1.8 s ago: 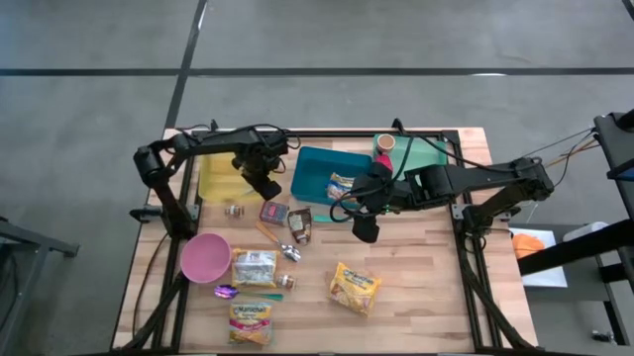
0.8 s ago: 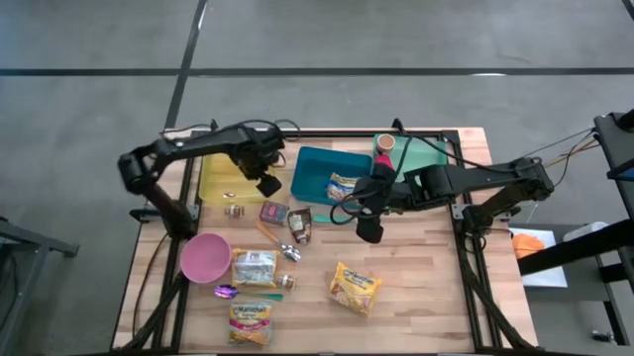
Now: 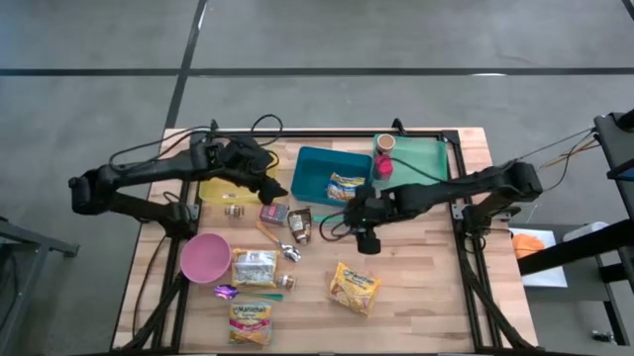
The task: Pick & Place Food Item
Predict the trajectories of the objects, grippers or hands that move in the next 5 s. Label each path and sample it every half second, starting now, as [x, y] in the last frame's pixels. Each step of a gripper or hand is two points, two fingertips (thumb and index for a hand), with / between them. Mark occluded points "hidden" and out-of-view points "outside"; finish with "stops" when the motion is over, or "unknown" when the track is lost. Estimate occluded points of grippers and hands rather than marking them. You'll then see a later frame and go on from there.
teal-handled spoon: [338, 219] [338, 219] [338, 219] [338, 219] [338, 219] [338, 219] [338, 219] [339, 222] [331, 207] [319, 188] [318, 188]
robot's left gripper: [280, 186]/[287, 194] [279, 188]/[287, 196] [277, 189]/[285, 198] [277, 189]/[285, 198] [277, 190]/[285, 198] [277, 191]/[285, 199] [277, 192]/[285, 200] [277, 192]/[285, 200] [278, 193]/[287, 197] [293, 186]/[301, 185] [297, 182]/[301, 181]
robot's right gripper: [351, 233]/[350, 216] [345, 236]/[342, 221] [345, 229]/[344, 218] [346, 219]/[345, 215] [347, 224]/[346, 212] [349, 222]/[348, 216] [348, 219]/[347, 217] [351, 222]/[351, 222] [347, 217]/[347, 217] [335, 196]/[335, 195] [330, 193]/[330, 192]

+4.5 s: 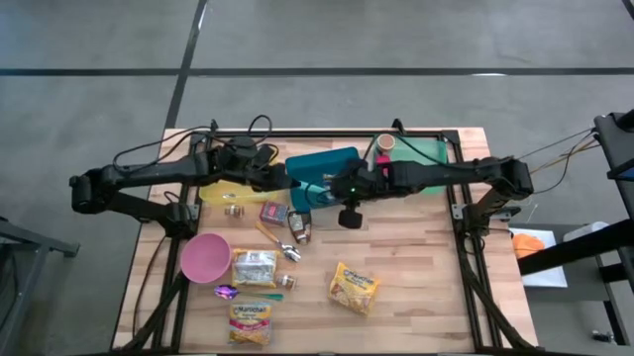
teal-handled spoon: [319, 188] [318, 188] [317, 187] [316, 187] [294, 173] [274, 169] [259, 178] [250, 183] [240, 184] stops
robot's left gripper: [293, 186]/[301, 185] [297, 182]/[301, 181] [298, 185]/[299, 185] [297, 184]/[299, 184] [286, 173]/[287, 173] [233, 167]/[235, 167] [218, 177]/[221, 177] [229, 186]/[232, 185] [225, 195]/[229, 194] stops
robot's right gripper: [335, 196]/[335, 195] [330, 193]/[330, 192] [329, 192]/[329, 192] [327, 198]/[329, 187] [331, 190]/[337, 173] [338, 184]/[345, 168] [338, 185]/[345, 169] [340, 189]/[347, 173] stops

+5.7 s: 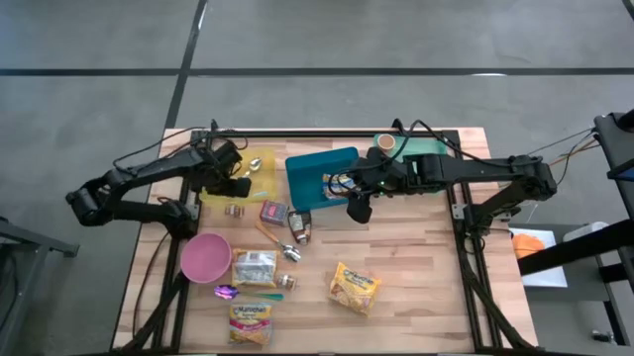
robot's left gripper: [228, 195]/[234, 196] [227, 196]/[237, 198] [236, 182]/[247, 186] [256, 192]/[263, 197] [271, 205]/[273, 207] [272, 212]/[272, 212] stops
robot's right gripper: [340, 193]/[346, 177] [340, 195]/[346, 178] [340, 195]/[346, 179] [336, 203]/[342, 187] [335, 219]/[344, 207] [335, 218]/[335, 218] [323, 212]/[323, 212] [313, 201]/[313, 201] [310, 207]/[310, 207] [325, 225]/[325, 224] [337, 266]/[333, 254]

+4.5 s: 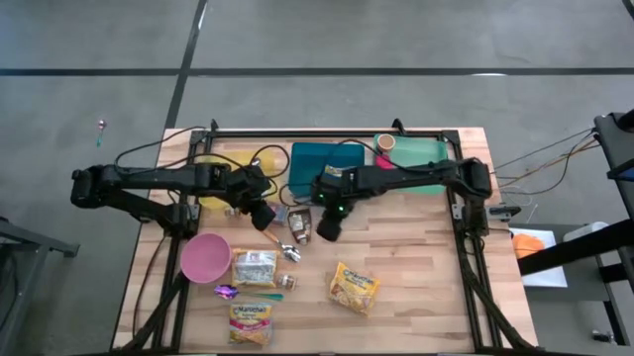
yellow ramen packet: [354, 289] [354, 289] [354, 289] [353, 288] [352, 287] [352, 286] [344, 271] [336, 255] [332, 228] [324, 195] [317, 162]
robot's right gripper: [325, 225]/[325, 224] [337, 266]/[333, 254] [340, 274]/[334, 263] [343, 277]/[338, 268] [342, 270]/[342, 270] [343, 264]/[343, 264] [338, 248]/[338, 248] [337, 239]/[337, 239] [337, 224]/[337, 224] [333, 188]/[333, 188] [325, 148]/[325, 148]

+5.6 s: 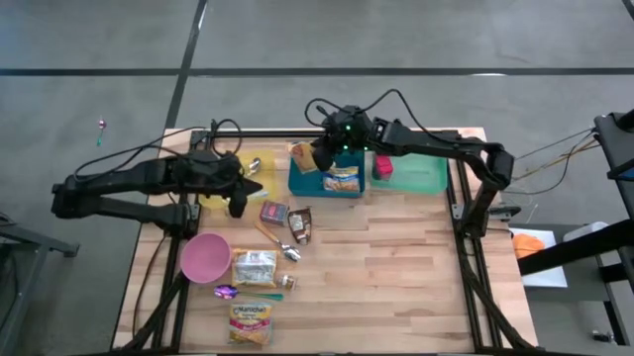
yellow ramen packet: [305, 157] [306, 163] [309, 168] stops
human hand: outside outside outside [90, 65]/[86, 70] [95, 111]/[92, 115] outside outside outside outside outside outside
robot's left gripper: [262, 186]/[262, 187] [259, 184]/[260, 184] [258, 185]/[258, 186] [257, 185]/[258, 186] [258, 187]/[258, 188] [260, 188]/[260, 189] [263, 191]/[263, 192] [259, 198]/[259, 198] [252, 201]/[253, 201] stops
robot's right gripper: [311, 145]/[311, 145] [309, 152]/[309, 152] [310, 160]/[310, 160] [321, 156]/[321, 156] [318, 163]/[323, 158] [321, 159]/[331, 151] [320, 164]/[328, 152] [321, 204]/[326, 190] [322, 225]/[323, 209] [316, 257]/[314, 240] [298, 270]/[300, 252]

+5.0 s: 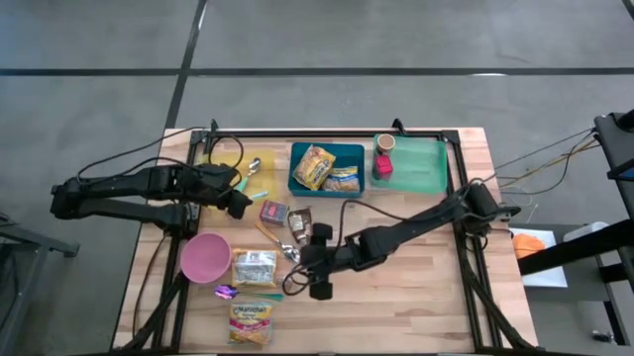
robot's left gripper: [251, 202]/[252, 202] [252, 202]/[252, 202] [249, 215]/[256, 220] [248, 215]/[257, 222] [256, 227]/[260, 237] [273, 252]/[269, 268] [279, 270]/[273, 286] [284, 272]/[276, 294] [291, 272]/[285, 295] [291, 274]/[286, 295] [289, 282]/[286, 294]
robot's right gripper: [298, 270]/[300, 252] [294, 271]/[296, 253] [295, 273]/[296, 254] [294, 292]/[294, 273] [293, 283]/[295, 265] [322, 247]/[329, 229] [347, 249]/[355, 234] [352, 250]/[360, 236] stops

